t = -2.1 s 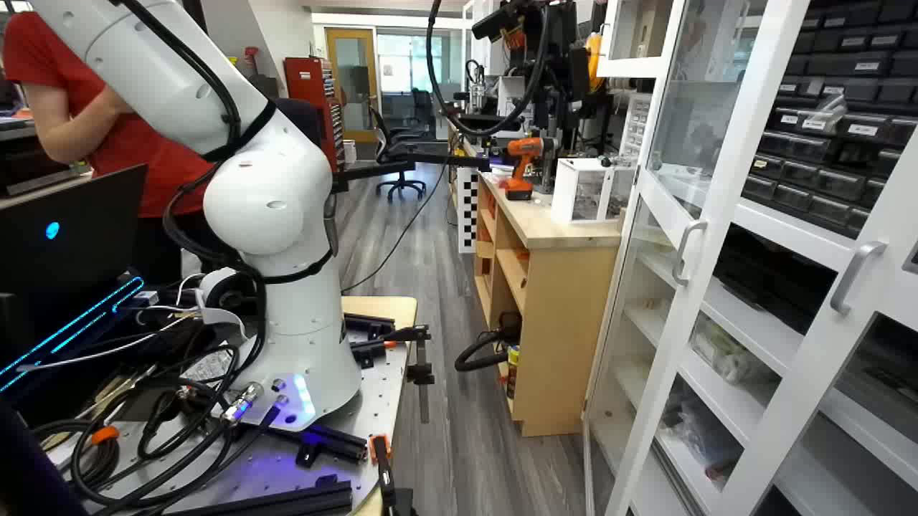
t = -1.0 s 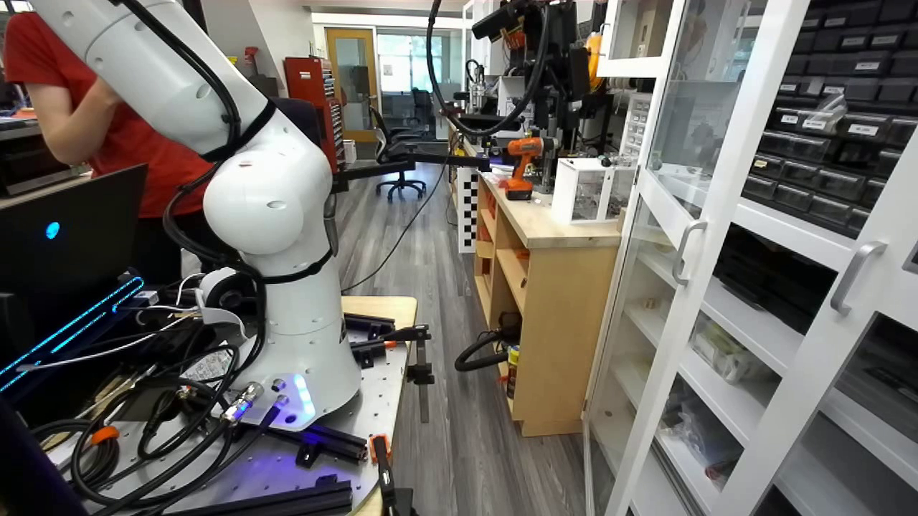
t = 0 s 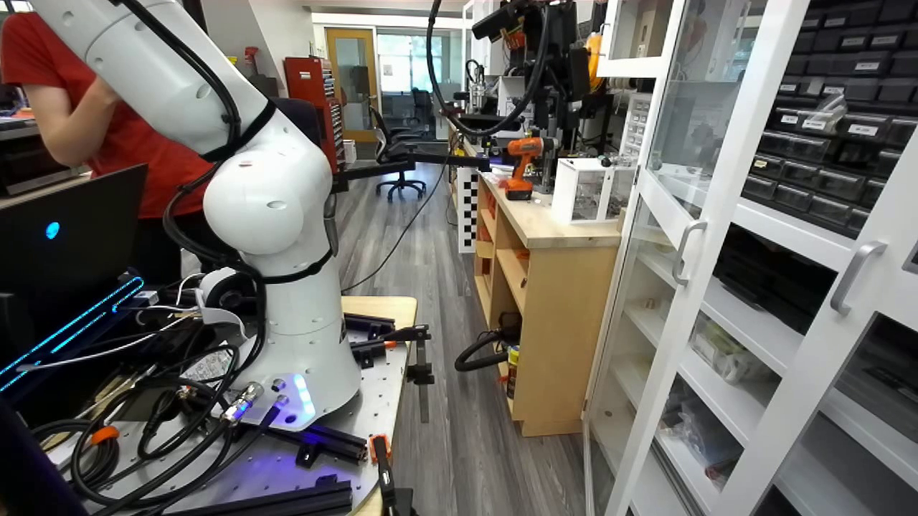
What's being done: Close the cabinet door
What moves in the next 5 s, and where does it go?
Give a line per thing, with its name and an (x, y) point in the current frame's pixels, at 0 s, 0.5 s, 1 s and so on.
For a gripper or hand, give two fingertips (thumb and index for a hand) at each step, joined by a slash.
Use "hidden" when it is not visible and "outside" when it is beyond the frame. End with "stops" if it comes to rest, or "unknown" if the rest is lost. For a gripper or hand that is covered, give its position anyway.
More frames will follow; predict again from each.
human hand: (122, 69)/(135, 76) (129, 76)/(143, 84) (143, 89)/(158, 97) (145, 89)/(163, 108) (141, 76)/(155, 90) (154, 79)/(169, 91) (171, 86)/(186, 100) (181, 88)/(201, 109) (188, 94)/(208, 113) (181, 100)/(201, 115) (176, 100)/(197, 116)
gripper: (574, 127)/(546, 126) (574, 129)/(547, 127) (589, 139)/(571, 137) (606, 161)/(590, 155) (610, 173)/(595, 167) (611, 175)/(596, 170) (626, 190)/(613, 185) (653, 204)/(638, 197) (676, 214)/(660, 205) (694, 227)/(680, 214) (700, 237)/(690, 226)

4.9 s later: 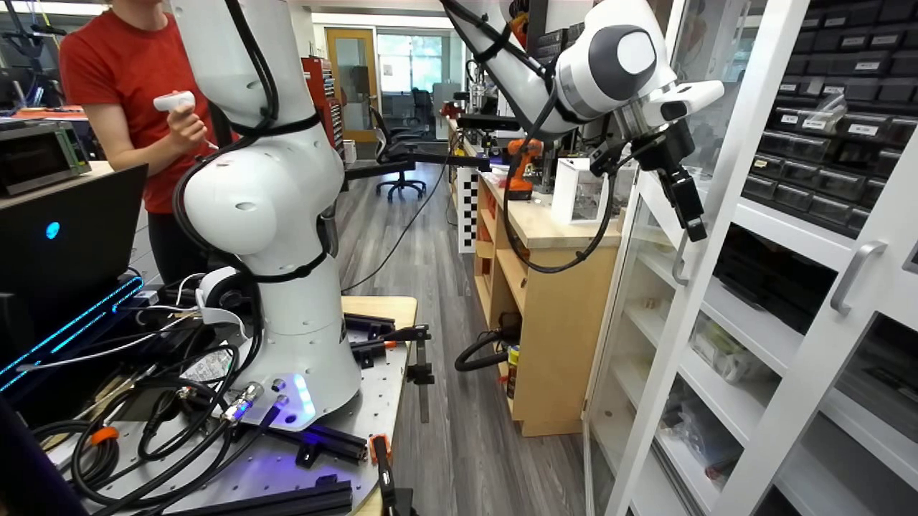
white-framed glass cabinet door: (681, 229) (682, 229) (683, 229) (689, 232) (701, 235) (714, 236) (727, 236) (735, 236) stops
human hand: (176, 100)/(197, 116) (176, 98)/(197, 113) (176, 96)/(198, 109) (200, 98)/(218, 112) (230, 110)/(246, 122) outside outside outside (262, 97)/(277, 109) (243, 93)/(262, 105) (222, 89)/(247, 96)
gripper: (699, 237)/(689, 225) (700, 234)/(696, 229) (700, 234)/(697, 231) (707, 235)/(703, 232) (737, 238)/(732, 234) (770, 240)/(764, 237) (803, 241)/(796, 238) (827, 240)/(819, 238) (824, 241)/(806, 237) (821, 239)/(777, 230) (820, 237)/(767, 228)

